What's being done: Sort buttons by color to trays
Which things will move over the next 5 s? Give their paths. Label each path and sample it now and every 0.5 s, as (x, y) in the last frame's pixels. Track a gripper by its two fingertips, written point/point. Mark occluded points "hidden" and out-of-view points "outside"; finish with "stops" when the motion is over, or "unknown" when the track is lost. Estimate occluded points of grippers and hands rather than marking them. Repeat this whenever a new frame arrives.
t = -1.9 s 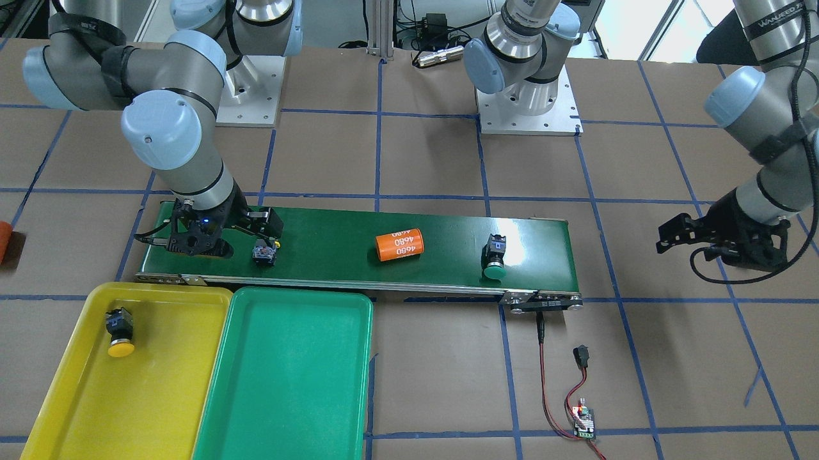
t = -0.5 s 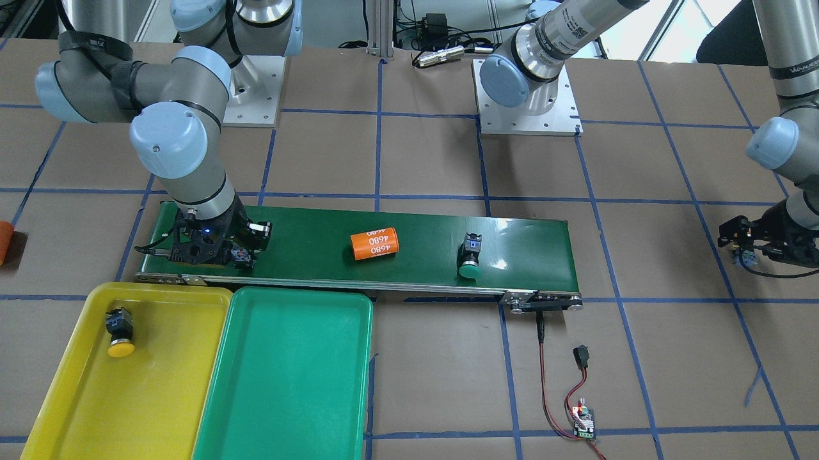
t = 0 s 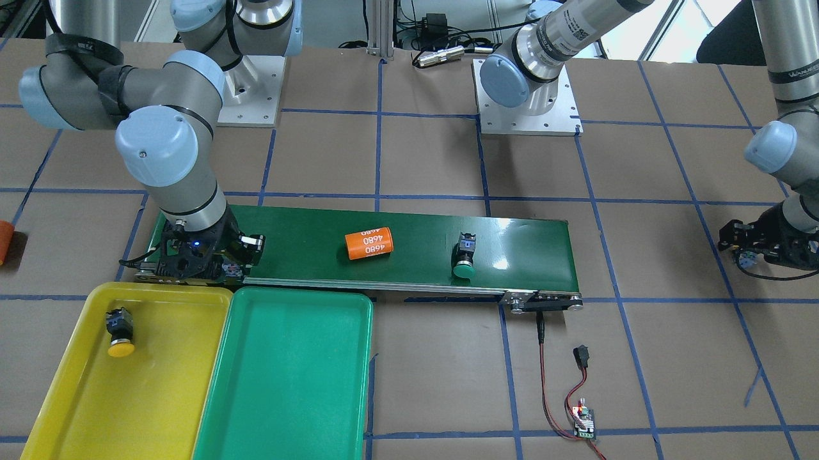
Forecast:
green push button with black body: (233, 264) (235, 321) (247, 341) stops
orange cylinder with white lettering: (369, 243) (356, 242) (345, 241) (335, 241) (326, 240) (317, 240) (309, 240) (299, 240) (291, 240) (282, 239) (274, 239)
green push button with black body: (465, 256) (452, 254) (441, 254) (431, 254) (422, 253) (413, 253) (405, 253) (396, 252) (388, 251) (380, 251) (371, 250)
yellow push button with black body: (749, 253) (723, 263) (661, 269) (602, 262) (543, 256) (500, 251) (489, 249) (481, 248) (473, 248) (465, 247) (457, 247)
robot's left gripper: (745, 256)/(725, 252) (733, 275)/(713, 271) (656, 274)/(636, 268) (570, 254)/(551, 254) (517, 246)/(498, 249) (529, 242)/(491, 249) (576, 216)/(524, 220) (590, 174)/(533, 175) (600, 181)/(542, 181) (602, 193)/(543, 194) (602, 184)/(544, 184)
robot's right gripper: (244, 292)/(220, 292) (252, 317)/(217, 316) (252, 292)/(197, 290) (226, 268)/(173, 266) (219, 267)/(167, 265) stops

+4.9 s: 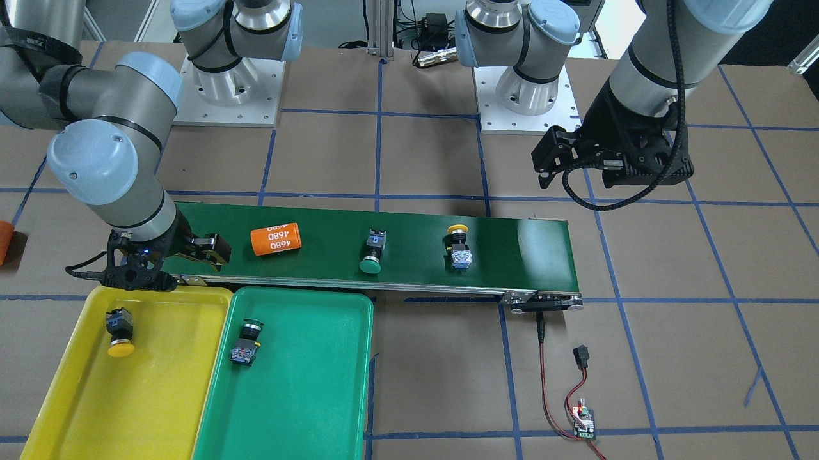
orange cylinder with white lettering: (275, 239) (267, 238) (259, 238) (250, 237) (242, 237) (233, 236) (225, 236) (216, 236) (207, 236) (199, 236) (192, 236)
green push button with black body: (372, 250) (364, 250) (356, 249) (348, 249) (339, 248) (331, 248) (322, 248) (314, 247) (305, 247) (297, 247) (289, 247)
yellow push button with black body: (458, 247) (450, 246) (442, 245) (433, 245) (425, 245) (416, 244) (408, 244) (400, 243) (392, 243) (384, 242) (376, 242)
robot's left gripper: (602, 184)/(544, 184) (602, 183)/(544, 183) (602, 184)/(544, 185) (601, 182)/(543, 184) (602, 178)/(543, 179) (602, 175)/(543, 176) (603, 170)/(544, 170) (602, 166)/(542, 166) (602, 165)/(543, 166) (599, 173)/(540, 174) (599, 171)/(541, 172)
robot's right gripper: (217, 266)/(163, 263) (217, 264)/(163, 262) (220, 262)/(166, 260) (221, 259)/(168, 258) (222, 255)/(169, 253) (224, 253)/(170, 251) (224, 252)/(171, 250) (224, 252)/(170, 251) (224, 253)/(170, 251) (222, 249)/(169, 247) (229, 246)/(176, 244)

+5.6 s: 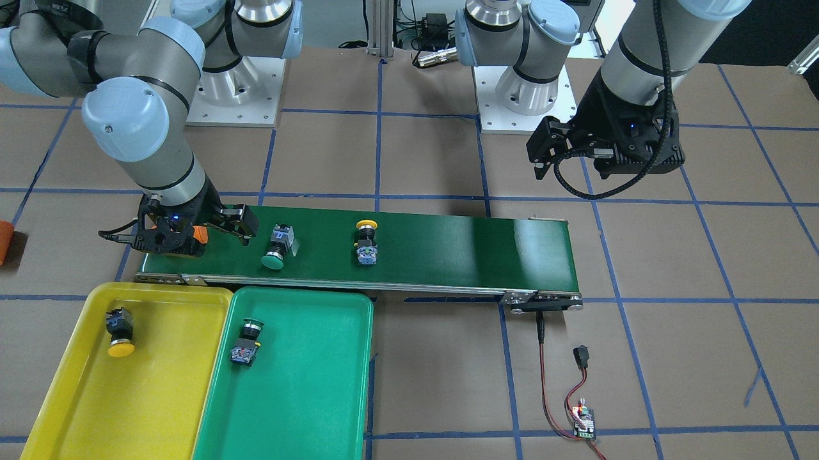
orange cylinder with white lettering: (183, 235) (172, 234) (160, 233) (143, 239) (122, 251) (100, 263) (90, 268) stops
green push button with black body: (279, 247) (270, 247) (260, 247) (262, 269) (272, 310) (283, 351) (288, 371) stops
yellow push button with black body: (366, 241) (357, 241) (347, 241) (338, 241) (328, 240) (318, 239) (309, 239) (299, 239) (289, 238) (281, 238) (274, 238)
robot's left gripper: (598, 176)/(539, 176) (598, 177)/(540, 178) (603, 172)/(544, 173) (608, 166)/(548, 167) (620, 166)/(560, 170) (621, 165)/(560, 169) (622, 166)/(561, 170) (622, 166)/(561, 171) (622, 167)/(561, 171) (619, 170)/(559, 175) (616, 170)/(557, 177)
robot's right gripper: (246, 238)/(195, 234) (269, 231)/(219, 225) (275, 234)/(228, 228) (269, 234)/(239, 230) (258, 261)/(241, 259) (280, 320)/(260, 319) (289, 301)/(236, 298) (275, 281)/(222, 278) (273, 279)/(220, 275) (273, 278)/(220, 274) (278, 257)/(228, 254)

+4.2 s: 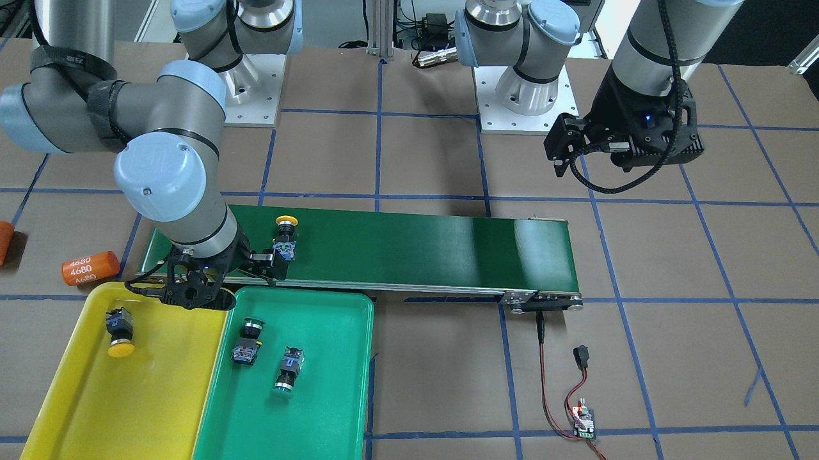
yellow push button with black body: (284, 238) (278, 238) (270, 238) (262, 238) (229, 274) (187, 324) (180, 337) (183, 340) stops
robot's right gripper: (273, 278)/(220, 275) (274, 275)/(222, 271) (280, 247)/(233, 243) (277, 244)/(239, 242) (239, 270)/(216, 268) (180, 328)/(155, 325) (185, 322)/(136, 316) (183, 296)/(132, 290) (188, 281)/(135, 276) (191, 274)/(138, 270) (191, 270)/(138, 265)

